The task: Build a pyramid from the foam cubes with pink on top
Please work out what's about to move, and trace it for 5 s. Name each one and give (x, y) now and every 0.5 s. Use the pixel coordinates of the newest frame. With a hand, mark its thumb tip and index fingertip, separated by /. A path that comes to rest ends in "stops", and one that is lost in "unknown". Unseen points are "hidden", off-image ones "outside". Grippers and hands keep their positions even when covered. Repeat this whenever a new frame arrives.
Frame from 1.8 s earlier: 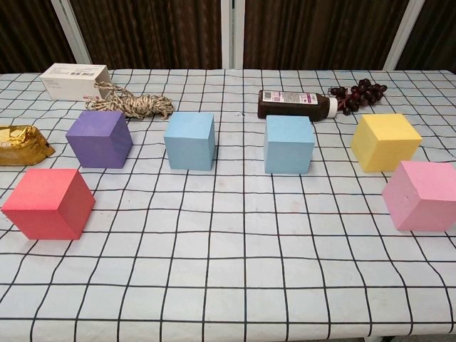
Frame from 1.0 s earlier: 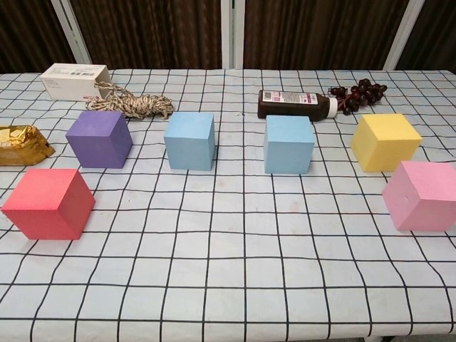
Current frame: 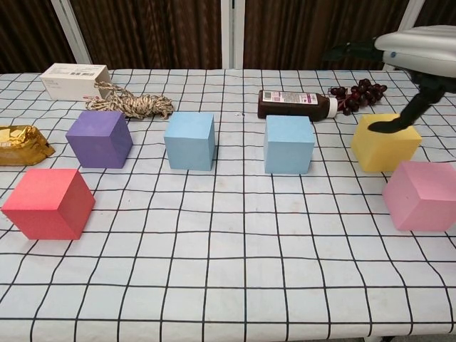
light blue foam cube: (289, 144) (289, 144) (289, 144) (290, 145) (272, 129) (246, 134) (236, 138) (232, 140) stops
right robot hand: (368, 128)/(324, 58) (317, 145)/(274, 86) (309, 164)/(269, 108) (299, 159)/(264, 100) (282, 143)/(245, 81) (256, 147)/(220, 87) (245, 150)/(210, 92) (241, 152)/(207, 96) (239, 153)/(205, 98) (242, 159)/(205, 99) (242, 158)/(204, 95)

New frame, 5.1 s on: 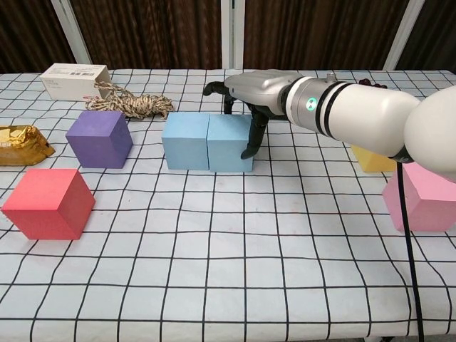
left robot hand: outside outside outside outside outside outside outside outside (50, 135)/(65, 63) (80, 148)/(104, 81) (90, 154)/(117, 92)
right robot hand: (242, 157)/(204, 94) (241, 155)/(204, 92) (240, 155)/(204, 91) (239, 155)/(203, 92) (239, 155)/(202, 93) (246, 151)/(207, 87) (310, 123)/(269, 48) outside outside outside outside

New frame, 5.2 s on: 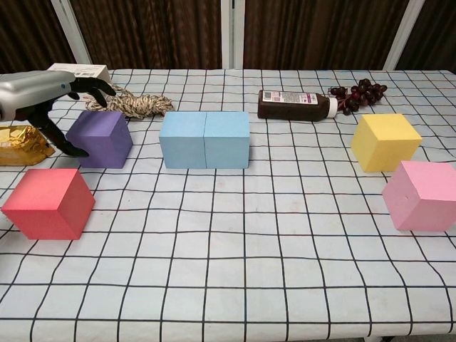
purple foam cube: (100, 139) (106, 135) (120, 132) (136, 135) (140, 138) stops
left robot hand: (88, 155)/(115, 94) (101, 144)/(124, 87) (118, 138)/(139, 84) (134, 142)/(155, 87) (138, 146)/(158, 91) (141, 148)/(160, 94) (142, 146)/(161, 93) (143, 147)/(162, 93) (144, 148)/(162, 95) (141, 152)/(163, 97) (128, 151)/(151, 89)

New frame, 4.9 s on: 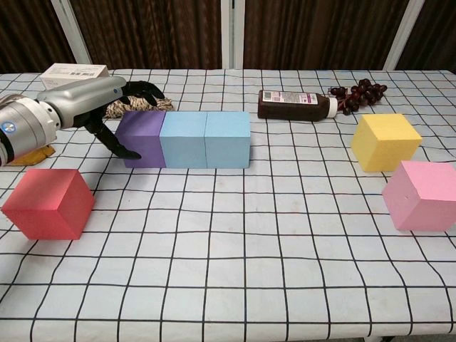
yellow foam cube: (385, 143) (385, 143) (385, 143) (385, 143) (385, 143) (385, 143) (386, 132) (366, 86) (297, 61) (229, 80) (212, 89)
left robot hand: (140, 157)/(164, 98) (78, 126)/(100, 54) outside outside outside outside outside outside outside outside outside
right robot hand: outside outside outside (432, 138)/(387, 64) (416, 153)/(373, 86) (407, 156)/(366, 91) (404, 140)/(368, 74) (386, 94)/(354, 19) (316, 67)/(287, 2) (242, 84)/(209, 12) (222, 93)/(190, 22)

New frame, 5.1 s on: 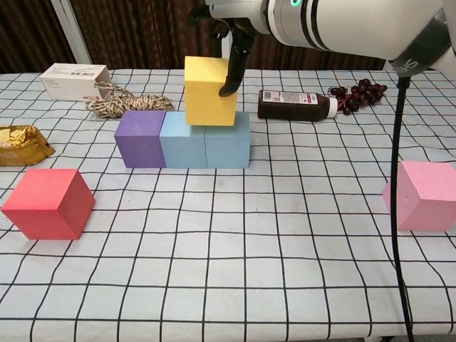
yellow foam cube: (211, 90) (209, 98) (207, 101) (205, 101) stops
right robot hand: (220, 94)/(190, 24) (218, 102)/(188, 34) (215, 104)/(186, 38) (214, 105)/(186, 39) (213, 103)/(185, 38) (212, 103)/(184, 39) (211, 107)/(183, 44) (210, 109)/(182, 47) (215, 108)/(188, 43) (231, 77)/(217, 10) (347, 34)/(328, 0)

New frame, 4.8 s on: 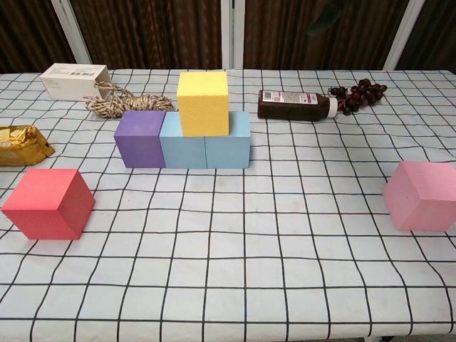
red foam cube: (50, 204) (50, 204) (50, 203) (39, 166) (46, 85) (126, 92) (142, 98) (148, 98) (151, 101) (154, 101) (155, 101)
left robot hand: outside (28, 222)/(61, 135) (35, 221)/(63, 143) (24, 182)/(46, 110) (33, 97)/(44, 28) (117, 100)/(129, 44) (135, 106)/(146, 53) (142, 107)/(156, 53) (146, 109)/(158, 56) (149, 109)/(161, 58) (151, 109)/(163, 58)
right robot hand: (309, 33)/(289, 0) (405, 36)/(387, 0) outside outside outside outside outside outside outside outside outside

